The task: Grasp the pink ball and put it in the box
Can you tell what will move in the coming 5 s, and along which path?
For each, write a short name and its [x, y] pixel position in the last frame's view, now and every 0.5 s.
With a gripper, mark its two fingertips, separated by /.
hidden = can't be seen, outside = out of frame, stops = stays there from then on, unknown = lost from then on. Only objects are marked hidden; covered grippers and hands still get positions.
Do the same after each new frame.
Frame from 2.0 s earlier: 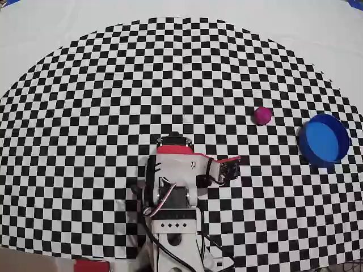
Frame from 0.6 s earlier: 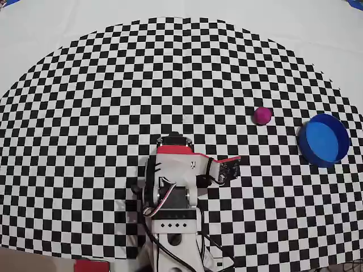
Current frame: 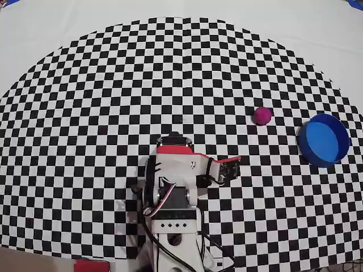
gripper: [178, 121]/[178, 121] [178, 121]/[178, 121] [178, 121]/[178, 121] [178, 121]/[178, 121] [178, 99]/[178, 99] [178, 79]/[178, 78] [180, 79]/[180, 79] [180, 81]/[179, 81] [179, 76]/[179, 76] [179, 74]/[179, 74] [179, 74]/[169, 75]

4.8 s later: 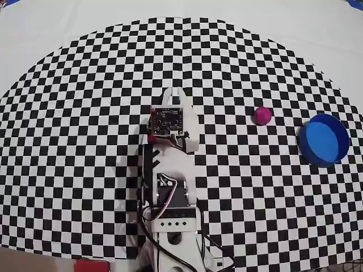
gripper: [179, 74]/[176, 75] [180, 74]/[152, 76] [184, 75]/[150, 77] [207, 78]/[173, 76] [224, 80]/[191, 74] [246, 87]/[214, 77] [260, 94]/[229, 80] [269, 98]/[238, 83] [274, 103]/[244, 87] [274, 104]/[244, 88] [278, 106]/[249, 89]

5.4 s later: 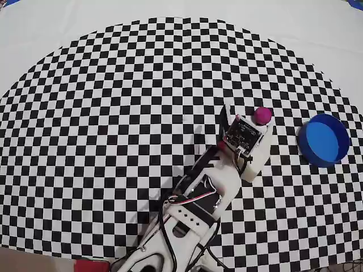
gripper: [279, 107]/[250, 90] [280, 109]/[252, 92] [282, 107]/[254, 91] [284, 104]/[257, 88] [285, 103]/[258, 88] [285, 104]/[259, 90] [285, 104]/[260, 90] [286, 103]/[262, 89] [286, 104]/[262, 91] stops

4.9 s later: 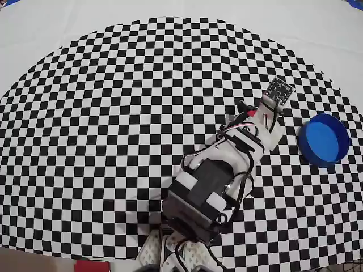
gripper: [287, 104]/[264, 91] [288, 103]/[265, 91] [287, 105]/[264, 92] [290, 101]/[267, 88] [289, 101]/[267, 89] [288, 104]/[266, 92] [288, 105]/[265, 93] [289, 104]/[281, 99] [289, 104]/[281, 99] [293, 96]/[285, 91] [299, 90]/[290, 85]

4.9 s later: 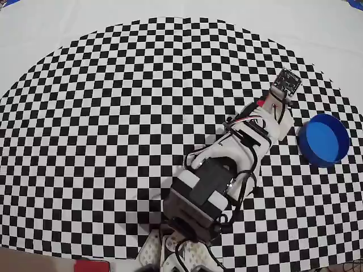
gripper: [298, 90]/[289, 85] [303, 88]/[294, 83] [312, 92]/[302, 86] [322, 94]/[313, 87] [329, 101]/[320, 93] [339, 111]/[331, 104] [346, 120]/[338, 111] [347, 121]/[340, 113] [349, 120]/[342, 112] [351, 120]/[344, 112] [355, 119]/[348, 111]

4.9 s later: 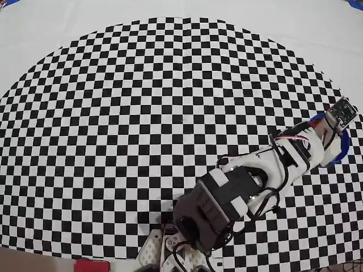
gripper: [354, 118]/[347, 111] [356, 121]/[350, 113] [356, 124]/[350, 116] [356, 123]/[349, 116] [354, 118]/[347, 111] [353, 119]/[347, 112] [353, 119]/[347, 112] [354, 118]/[339, 101] [354, 118]/[338, 100] [361, 110]/[346, 93] [360, 96]/[359, 95]

